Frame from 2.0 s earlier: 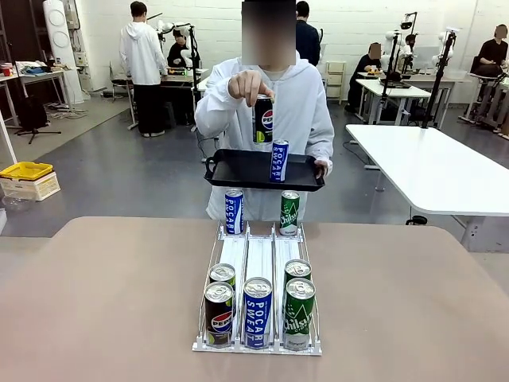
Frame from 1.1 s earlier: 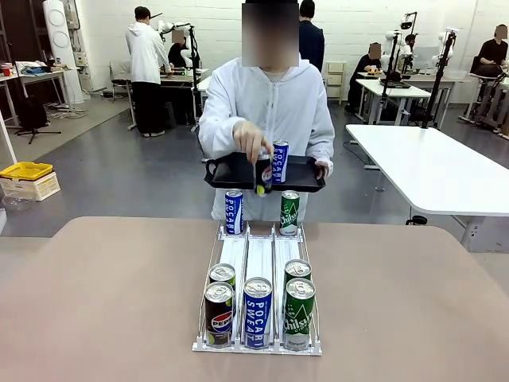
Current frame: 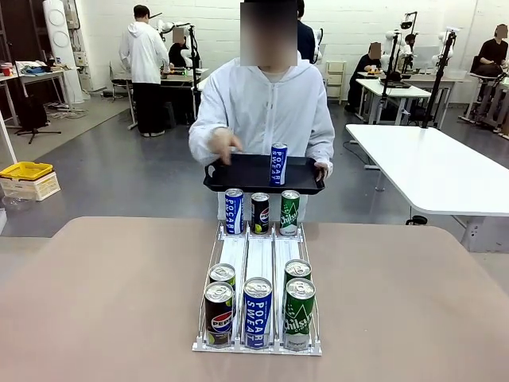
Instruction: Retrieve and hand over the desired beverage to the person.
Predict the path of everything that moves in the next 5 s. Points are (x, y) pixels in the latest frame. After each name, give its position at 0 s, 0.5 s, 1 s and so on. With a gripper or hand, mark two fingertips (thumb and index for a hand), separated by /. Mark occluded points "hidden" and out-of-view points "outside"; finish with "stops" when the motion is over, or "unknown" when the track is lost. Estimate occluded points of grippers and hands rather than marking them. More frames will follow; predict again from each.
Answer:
blue Pocari Sweat can: (278, 165) (275, 166) (268, 166) (266, 166) (271, 160) (275, 157) (277, 156) stops
black serving tray: (264, 174) (261, 174) (254, 175) (253, 176) (258, 172) (262, 170) (265, 168) stops
hand on the left: (242, 148)/(228, 164) (199, 162)/(199, 183) (198, 163)/(198, 180) (196, 165)/(196, 182) (202, 160)/(200, 176) (207, 158)/(204, 172) (211, 155)/(208, 170) (213, 154)/(210, 170) outside outside outside
hand on the right: (315, 164)/(317, 180) (311, 165)/(313, 181) (304, 166)/(307, 181) (303, 166)/(306, 181) (308, 162)/(311, 177) (311, 160)/(314, 175) (313, 159)/(317, 174) stops
robot's left gripper: outside outside (36, 159)/(26, 154) (164, 214)/(117, 210) (194, 236)/(144, 233) (194, 234)/(143, 232) (207, 254)/(155, 252) (220, 287)/(169, 288) (233, 299)/(184, 296) (233, 293)/(187, 287) (233, 298)/(188, 292)

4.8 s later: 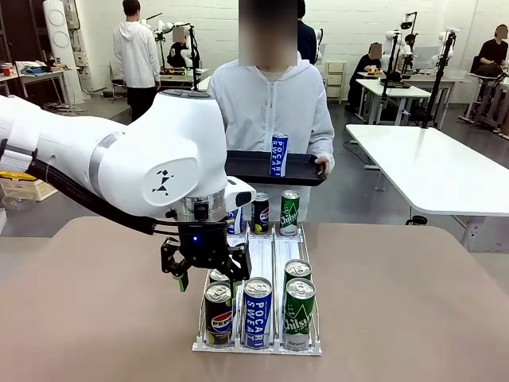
black Pepsi can: (219, 314) (219, 314) (219, 314) (219, 314) (219, 314) (219, 314) (218, 314) (216, 314) (215, 314) (217, 305) (216, 275)
robot's left gripper: (234, 294)/(188, 288) (236, 301)/(191, 296) (240, 299)/(194, 295) (240, 298)/(194, 294) (239, 297)/(193, 293) (236, 295)/(191, 293) (234, 297)/(188, 295) (222, 301)/(196, 300) (223, 301)/(206, 301) (221, 301)/(210, 301) (234, 239)/(199, 234)

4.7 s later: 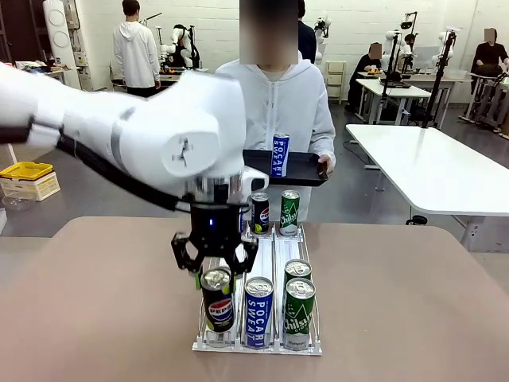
black Pepsi can: (219, 300) (214, 258) (210, 216) (208, 192) (209, 194) (209, 195) (211, 191) (215, 180) (222, 175) (224, 181) (225, 181)
black Pepsi can: (222, 298) (221, 304) (219, 310) stops
blue Pocari Sweat can: (280, 155) (282, 152) (284, 150) (285, 156) (284, 172) (282, 177) (280, 181) (279, 181) (280, 183) (282, 185) (285, 185)
black serving tray: (268, 167) (269, 165) (269, 162) (268, 169) (264, 187) (261, 192) (260, 196) (259, 196) (259, 197) (262, 199) (263, 198)
hand on the left: outside outside outside (206, 145)/(200, 164) (197, 157)/(188, 181) (193, 165)/(185, 189) (191, 170)/(183, 194) (194, 171)/(183, 194) (196, 172)/(183, 194) (200, 172)/(186, 195) (202, 171)/(188, 194)
hand on the right: (319, 158)/(322, 173) (321, 151)/(325, 170) (324, 143)/(329, 167) (327, 144)/(333, 173) (329, 157)/(337, 189) (328, 160)/(336, 193) (327, 162)/(334, 196) (326, 162)/(334, 196) (327, 164)/(335, 198) (332, 166)/(339, 200) (332, 166)/(341, 200)
robot's left gripper: (233, 288)/(203, 285) (236, 198)/(200, 194) (228, 178)/(197, 173) (223, 178)/(193, 173) (224, 179)/(194, 174) (224, 179)/(194, 174) (225, 179)/(197, 175) (227, 164)/(202, 159) (236, 165)/(214, 160) (236, 171)/(215, 165) (237, 171)/(214, 165)

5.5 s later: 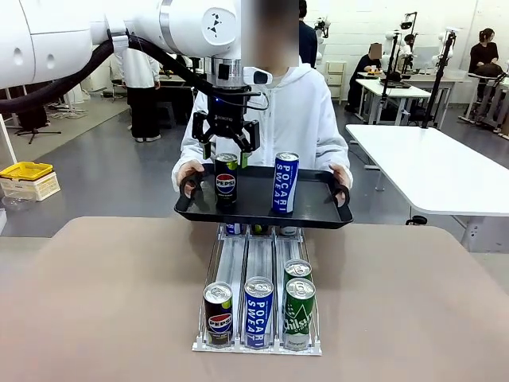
black Pepsi can: (226, 180) (233, 174) (255, 159) (291, 148) (340, 144) (379, 143) (410, 144) (429, 154) (442, 166) (453, 172) (458, 174)
blue Pocari Sweat can: (285, 183) (291, 175) (310, 158) (339, 143) (373, 136) (394, 133) (408, 132) (418, 141) (429, 151) (440, 157) (445, 159)
black serving tray: (263, 197) (270, 188) (289, 173) (315, 160) (352, 153) (378, 150) (398, 150) (413, 158) (426, 167) (438, 174) (443, 175)
hand on the left: (203, 169)/(189, 193) (207, 164)/(195, 186) (222, 151)/(214, 173) (253, 144)/(252, 164) (305, 143)/(308, 161) (351, 147)/(359, 162) (393, 154)/(405, 164) (424, 168)/(433, 175) (440, 180)/(449, 187) (454, 187)/(461, 194) (460, 188)/(466, 195)
hand on the right: (330, 166)/(340, 198) (331, 158)/(342, 190) (337, 142)/(351, 171) (350, 135)/(367, 154) (351, 130)/(372, 142) (353, 129)/(374, 136) (356, 132)/(375, 135) (367, 139)/(384, 142) (384, 146)/(400, 151) (397, 150)/(412, 157) (401, 150)/(415, 158)
robot's left gripper: (243, 168)/(210, 160) (243, 155)/(208, 147) (215, 157)/(175, 154) (177, 183)/(137, 177) (177, 185)/(137, 178) (177, 184)/(137, 178) (106, 150)/(90, 141) (15, 112)/(19, 120) (19, 121)/(20, 124) (30, 136)/(35, 137) (29, 136)/(32, 137)

